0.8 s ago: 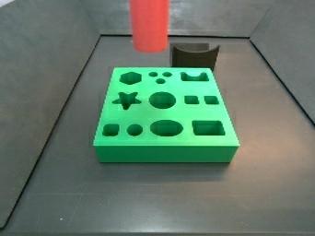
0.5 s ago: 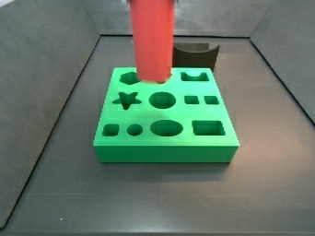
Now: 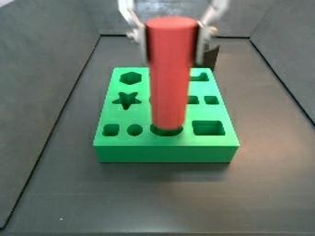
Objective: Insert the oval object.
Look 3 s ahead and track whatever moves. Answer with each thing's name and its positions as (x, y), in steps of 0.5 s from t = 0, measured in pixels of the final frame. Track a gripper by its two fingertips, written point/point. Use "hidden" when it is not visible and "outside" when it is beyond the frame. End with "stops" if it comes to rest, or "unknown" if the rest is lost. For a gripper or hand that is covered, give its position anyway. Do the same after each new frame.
red oval peg: (170, 74) (175, 83) (173, 84) (171, 85) (169, 87) (166, 95) (163, 103)
robot gripper: (145, 64)/(198, 65) (151, 75)/(203, 74) (149, 76)/(200, 75) (147, 77)/(198, 76) (145, 77)/(195, 76) (143, 86)/(190, 86) (142, 96)/(186, 97)

